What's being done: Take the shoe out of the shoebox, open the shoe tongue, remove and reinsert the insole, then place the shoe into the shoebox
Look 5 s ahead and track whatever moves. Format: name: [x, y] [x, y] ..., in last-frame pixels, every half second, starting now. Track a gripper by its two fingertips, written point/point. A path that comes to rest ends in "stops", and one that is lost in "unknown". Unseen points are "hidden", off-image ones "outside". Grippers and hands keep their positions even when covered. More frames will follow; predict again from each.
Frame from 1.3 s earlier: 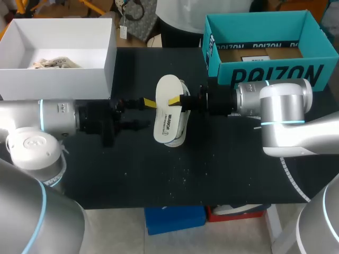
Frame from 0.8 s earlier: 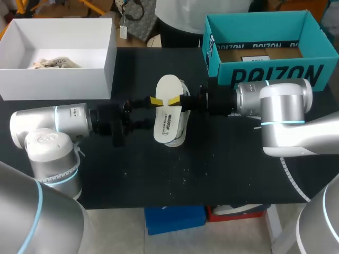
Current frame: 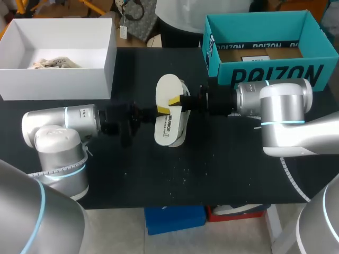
white insole with blue underside: [168, 110] [167, 113] [166, 117] [165, 121] [164, 129] [163, 138] [162, 139] [165, 132] [171, 124] [173, 123] [173, 123]
robot's left gripper: [169, 112]/[169, 115] [171, 113]/[171, 114] [166, 121]/[166, 122] [166, 124]/[165, 125] [166, 134]/[165, 136] [168, 141]/[167, 142] [161, 143]/[160, 144] [166, 135]/[164, 137] [172, 125]/[171, 126] [184, 118]/[175, 125] [181, 121]/[169, 132]
robot's right gripper: [168, 104]/[168, 105] [173, 101]/[175, 110] [187, 102]/[196, 115] [189, 104]/[200, 116] [203, 120]/[220, 130] [220, 128]/[239, 138] [227, 128]/[246, 138] stops

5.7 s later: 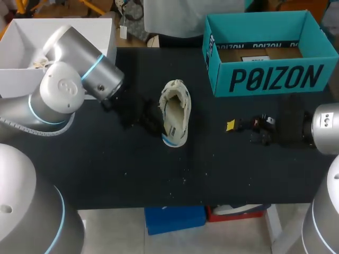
white insole with blue underside: [173, 123] [174, 119] [175, 115] stops
robot's left gripper: [168, 136]/[166, 137] [169, 130]/[168, 131] [173, 122]/[172, 123] [172, 125]/[171, 126] [175, 128]/[172, 129] [185, 107]/[166, 117] [174, 120]/[171, 121] [171, 129]/[171, 129] [171, 132]/[171, 132] [179, 125]/[179, 125] [178, 82]/[178, 82]

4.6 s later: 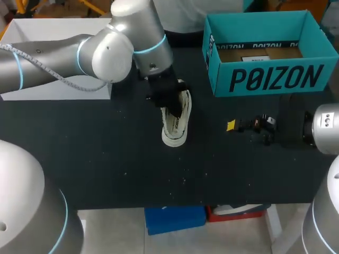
robot's left gripper: [181, 118]/[181, 118] [175, 79]/[175, 79] [175, 89]/[175, 89] [171, 101]/[171, 101] [175, 103]/[175, 103] [166, 92]/[158, 95] [171, 96]/[157, 99] [167, 104]/[156, 105] [167, 109]/[155, 109] [168, 114]/[159, 114] [169, 111]/[168, 111]

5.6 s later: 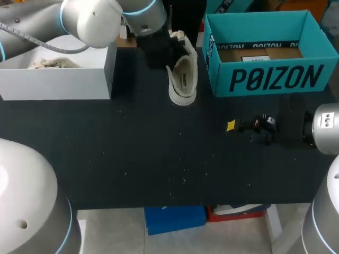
white canvas shoe: [181, 68] [146, 33] [106, 30] [65, 27] [58, 26] [58, 26] [57, 25] [55, 25] [62, 33] [66, 49] [66, 55]
white insole with blue underside: [182, 72] [147, 36] hidden hidden hidden hidden hidden hidden hidden hidden hidden
robot's left gripper: [173, 72]/[172, 73] [137, 35]/[136, 35] [78, 24]/[77, 24] [59, 33]/[59, 34] [61, 35]/[61, 36] [61, 35]/[61, 36] [52, 33]/[52, 34] [49, 32]/[49, 32] [61, 39]/[61, 39] [67, 51]/[67, 52] [69, 51]/[67, 58]

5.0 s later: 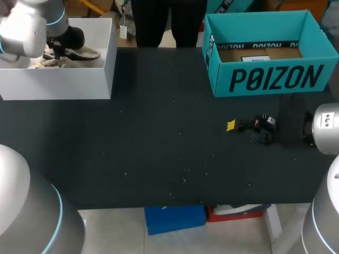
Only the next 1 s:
robot's left gripper: [69, 51]/[67, 58] [65, 36]/[64, 46] [55, 24]/[63, 38]

